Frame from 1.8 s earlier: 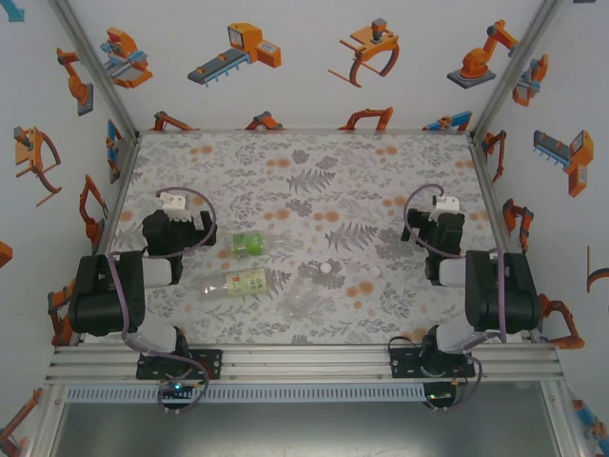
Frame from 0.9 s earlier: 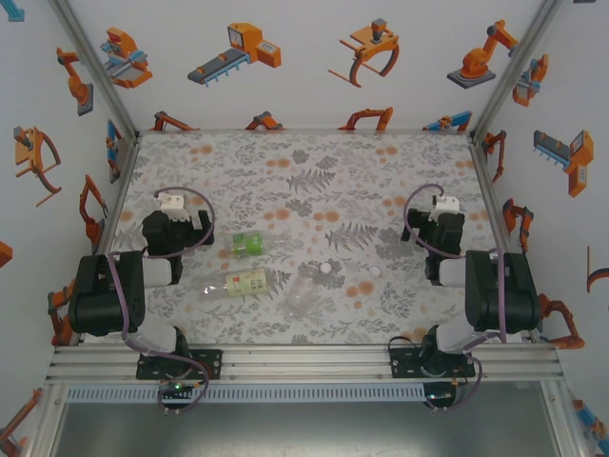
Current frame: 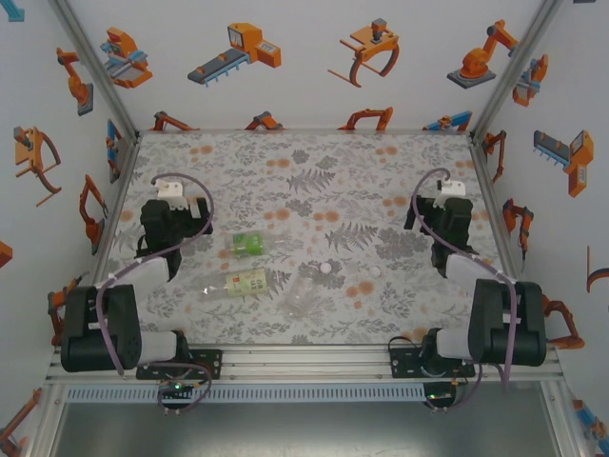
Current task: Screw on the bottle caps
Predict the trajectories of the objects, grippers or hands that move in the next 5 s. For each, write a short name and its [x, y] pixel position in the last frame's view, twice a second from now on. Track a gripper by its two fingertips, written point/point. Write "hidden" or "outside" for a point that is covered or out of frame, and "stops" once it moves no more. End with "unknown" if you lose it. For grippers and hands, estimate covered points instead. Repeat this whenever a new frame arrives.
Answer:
clear unlabeled plastic bottle: [302, 292] [302, 292] [302, 292] [302, 292] [302, 292] [303, 292] [301, 281] [295, 264] [290, 256] [270, 255] [254, 259]
robot's left gripper: [178, 203]/[209, 203] [196, 194]/[228, 189] [259, 231]/[293, 235] [290, 270]/[324, 278] [293, 286]/[323, 293] [299, 289]/[318, 294] [302, 274]/[320, 281] [302, 255]/[315, 267] [291, 248]/[301, 264] [273, 244]/[284, 262] [256, 243]/[269, 260]
robot's right gripper: [414, 200]/[447, 204] [383, 209]/[413, 208] [385, 219]/[414, 223] [385, 220]/[414, 225] [385, 222]/[413, 227] [385, 223]/[414, 228] [387, 222]/[415, 227] [373, 213]/[400, 216] [358, 230]/[384, 233] [354, 248]/[376, 250] [336, 250]/[356, 250]

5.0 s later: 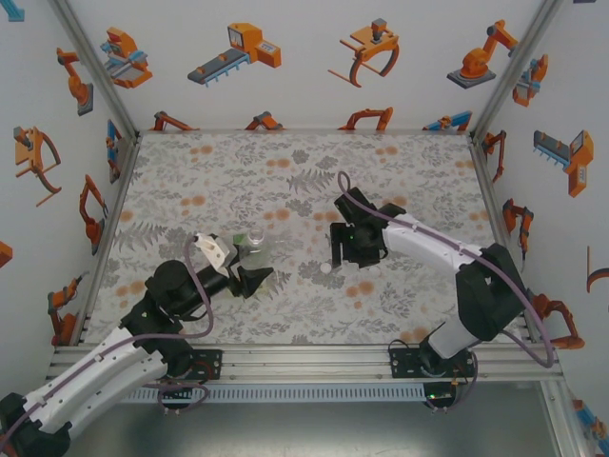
robot's right gripper: [336, 250]/[357, 250] [322, 249]/[341, 249] [351, 251]/[369, 253] [361, 254]/[379, 257] [364, 251]/[381, 255] [365, 252]/[382, 256] [367, 257]/[382, 260] [366, 250]/[381, 254] stops

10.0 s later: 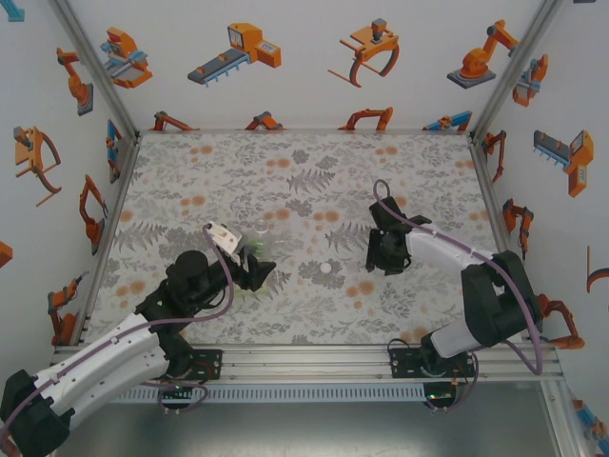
blue and white bottle cap: [375, 271] [375, 271] [375, 271] [375, 271] [376, 271] [377, 271] [378, 271] [379, 272] [380, 274] [376, 272] [358, 243]
robot's right gripper: [372, 256]/[387, 258] [373, 253]/[386, 256] [372, 254]/[385, 257] [372, 256]/[386, 259] [375, 253]/[389, 255] [376, 254]/[390, 257] [376, 255]/[390, 258] [376, 256]/[390, 259] [377, 259]/[391, 261] [378, 258]/[382, 258] [362, 227]/[362, 227]

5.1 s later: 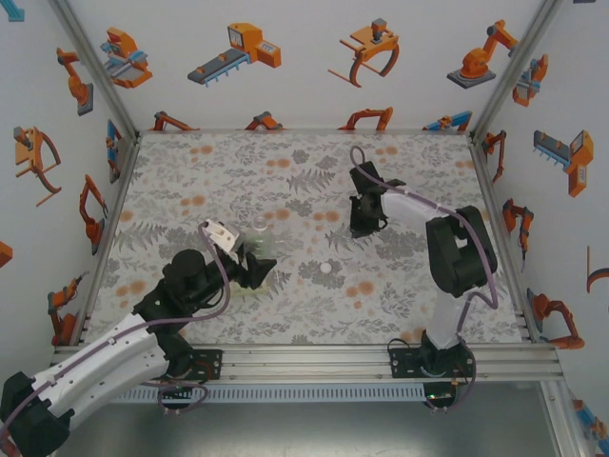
clear unlabeled plastic bottle: [259, 248] [252, 248] [248, 248] [247, 248] [248, 249] [250, 249] [249, 248] [246, 248] [246, 248] [244, 249] [244, 253]
robot's left gripper: [259, 237]/[273, 250] [252, 236]/[267, 249] [247, 237]/[263, 250] [246, 237]/[262, 249] [247, 237]/[263, 249] [249, 238]/[265, 250] [249, 237]/[264, 249] [246, 236]/[262, 248] [246, 238]/[262, 249] [245, 241]/[260, 253] [241, 244]/[257, 256]
robot's right gripper: [355, 222]/[356, 222] [347, 221]/[353, 221] [357, 222]/[360, 222] [359, 222]/[359, 222] [362, 228]/[362, 228] [370, 225]/[373, 226] [351, 220]/[365, 223] [350, 225]/[356, 227] [351, 229]/[356, 234] [368, 231]/[377, 238] [353, 219]/[368, 222]

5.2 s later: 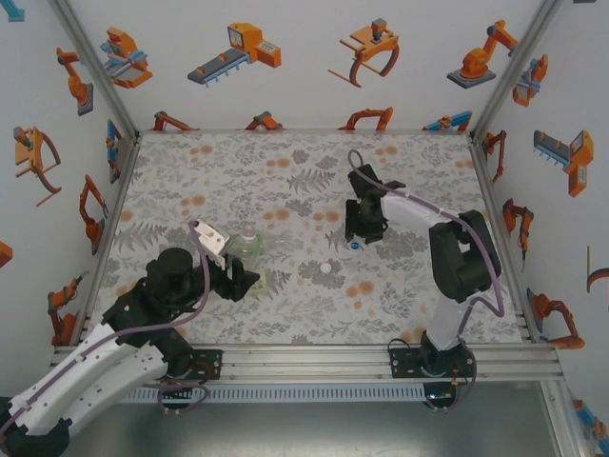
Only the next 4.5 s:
clear unlabeled plastic bottle: [245, 255] [247, 257] [253, 259] [265, 263] [267, 267] [268, 271] [270, 276] [271, 279] [272, 284] [272, 289]
blue and white bottle cap: [355, 246] [355, 246] [355, 246] [358, 242] [337, 254] [316, 265] [310, 270] [310, 273] [309, 278] [308, 282]
robot's left gripper: [243, 249]/[258, 262] [247, 250]/[262, 263] [254, 250]/[268, 262] [270, 255]/[280, 272] [285, 262]/[287, 285] [286, 265]/[285, 289] [289, 272]/[287, 294] [291, 276]/[288, 298] [294, 279]/[290, 300] [294, 284]/[289, 304]
robot's right gripper: [351, 226]/[366, 228] [349, 233]/[360, 234] [349, 233]/[359, 234] [349, 226]/[359, 225] [328, 221]/[336, 216] [305, 261]/[306, 248] [301, 270]/[301, 256] [300, 275]/[299, 260] [300, 280]/[298, 265] [301, 289]/[297, 274]

